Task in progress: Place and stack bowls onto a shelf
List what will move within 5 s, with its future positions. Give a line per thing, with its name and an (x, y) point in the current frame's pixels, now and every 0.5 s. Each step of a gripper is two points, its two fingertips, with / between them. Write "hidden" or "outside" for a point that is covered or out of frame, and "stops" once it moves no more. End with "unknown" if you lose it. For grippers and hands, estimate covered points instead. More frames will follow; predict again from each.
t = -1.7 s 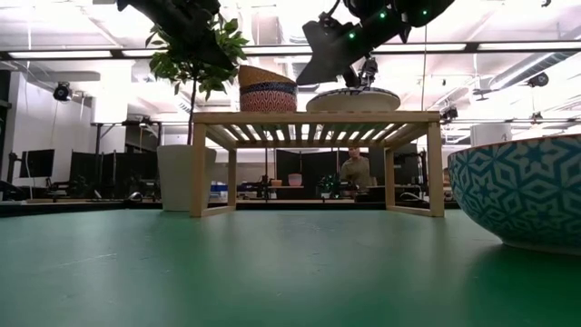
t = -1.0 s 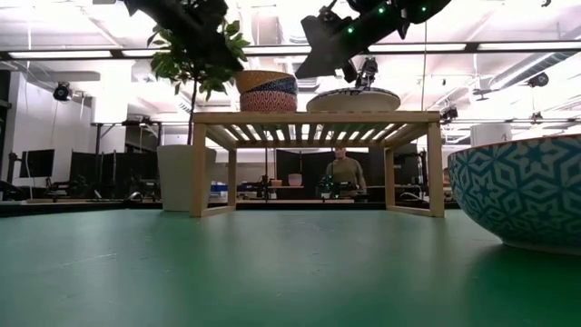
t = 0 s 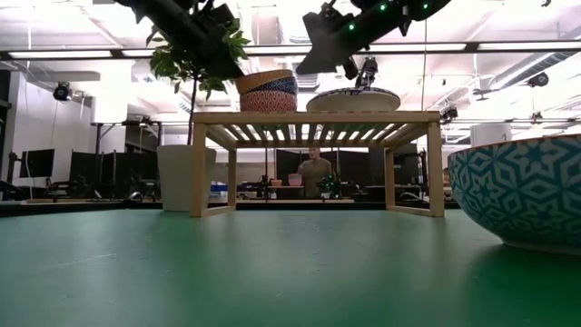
blue-rimmed paper bowl: hidden hidden hidden hidden hidden hidden hidden hidden hidden (517, 150) (453, 104)
robot's left gripper: (243, 78)/(243, 78) (232, 53)/(232, 53) (219, 23)/(219, 23) (201, 11)/(201, 11) (196, 4)/(196, 4) (199, 24)/(199, 24) stops
robot's right gripper: (298, 70)/(298, 70) (296, 35)/(296, 35) (325, 38)/(325, 38) (464, 103)/(464, 103) (565, 138)/outside outside outside outside outside (483, 119)/(484, 120) (421, 60)/(421, 60)

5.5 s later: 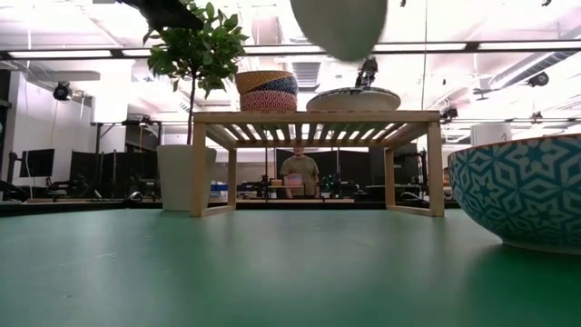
blue-rimmed paper bowl: (340, 9) (362, 22) (361, 42) (360, 62) (358, 76) (355, 89) (354, 94) stops
robot's left gripper: (202, 26)/(202, 26) (205, 31)/(205, 31) (207, 35)/(207, 35) (207, 35)/(207, 35) (207, 35)/(207, 35) (208, 36)/(208, 36) (225, 55)/(225, 55) (229, 55)/(229, 55) (230, 63)/(230, 63) stops
robot's right gripper: outside (353, 0)/(353, 0) (352, 45)/(352, 45) (349, 57)/(349, 56) (349, 60)/(351, 59) (333, 43)/(336, 45) (304, 40)/(305, 40) (297, 58)/(297, 58) (295, 59)/(295, 59) (300, 69)/(300, 69) (301, 67)/(301, 67)

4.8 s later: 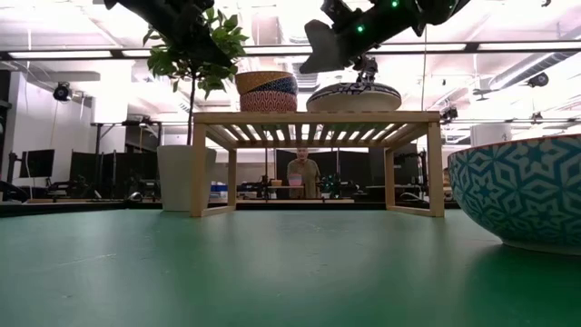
teal patterned bowl: (554, 192) (554, 192) (554, 192) (554, 192) (554, 192) (554, 192) (554, 192) (554, 192) (556, 192) (543, 188) (386, 56)
robot's left gripper: (229, 64)/(229, 64) (230, 64)/(230, 64) (228, 67)/(228, 67) (219, 72)/(219, 72) (217, 75)/(217, 75) (216, 76)/(216, 76) (217, 76)/(217, 76) (220, 73)/(220, 73) stops
robot's right gripper: (302, 70)/(302, 70) (301, 64)/(301, 64) (299, 40)/(299, 40) (291, 19)/(291, 19) (315, 32)/(316, 41) (330, 41)/(331, 55) (408, 120)/(408, 132) (478, 127)/(467, 141) (510, 192)/(495, 197) (504, 195)/(503, 196) (370, 88)/(370, 89)

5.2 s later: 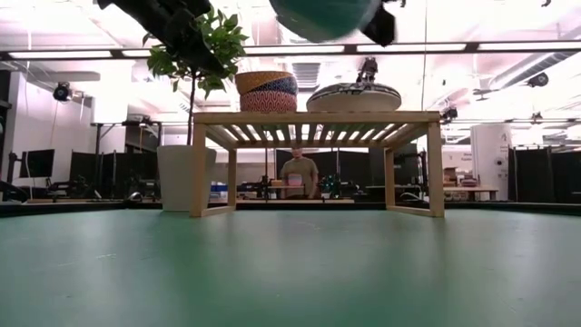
teal patterned bowl: (323, 4) (289, 18) (272, 51) (268, 57) (268, 59) (269, 64) (270, 70) stops
robot's left gripper: (222, 71)/(222, 71) (221, 66)/(221, 66) (220, 62)/(220, 62) (219, 63)/(219, 63) (221, 61)/(221, 61) (221, 61)/(221, 61) (222, 60)/(222, 60) (222, 61)/(222, 61) (222, 61)/(222, 61) (228, 51)/(228, 51) (240, 58)/(240, 58)
robot's right gripper: (322, 36)/(323, 37) (300, 30)/(300, 30) (286, 59)/(287, 59) (282, 63)/(283, 63) (282, 64)/(283, 65) (282, 65)/(284, 66) (281, 64)/(287, 67) (282, 53)/(288, 56) (289, 29)/(292, 32) (298, 32)/(301, 35) (299, 40)/(302, 43)

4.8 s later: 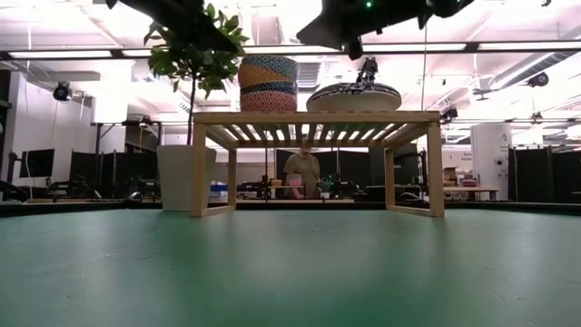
blue-rimmed paper bowl: hidden hidden hidden hidden hidden hidden hidden hidden hidden (292, 0) (310, 13)
robot's left gripper: (234, 48)/(234, 48) (242, 70)/(242, 70) (241, 75)/(241, 75) (236, 61)/(236, 61) (173, 68)/(173, 68) (83, 87)/(67, 73) (2, 142)/outside outside (35, 87)/(35, 87) outside outside
robot's right gripper: (298, 35)/(301, 38) (303, 49)/(306, 51) (304, 47)/(307, 50) (306, 49)/(309, 51) (307, 38)/(309, 41) (321, 32)/(322, 35) (358, 10)/(358, 14) outside outside outside outside

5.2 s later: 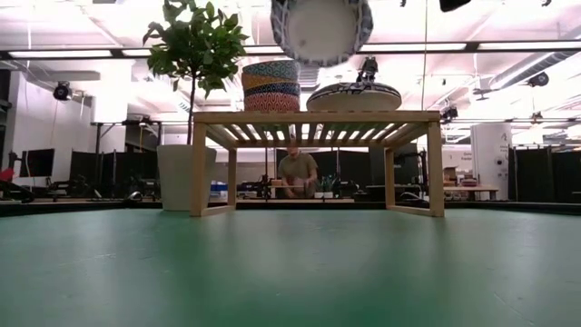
blue-rimmed paper bowl: (321, 21) (325, 37) (299, 78) (262, 154) (249, 199) (251, 203) (251, 203) (247, 203) (285, 0) (315, 38) (346, 76)
robot's left gripper: outside (286, 20)/(286, 20) (289, 24)/(291, 22) (287, 18)/(289, 17) outside outside outside outside outside outside outside
robot's right gripper: outside outside outside outside outside (354, 69)/(363, 78) (329, 158)/(350, 164) (305, 208)/(317, 210) (307, 33)/(307, 33) (386, 47)/(386, 47) (381, 85)/(383, 86)

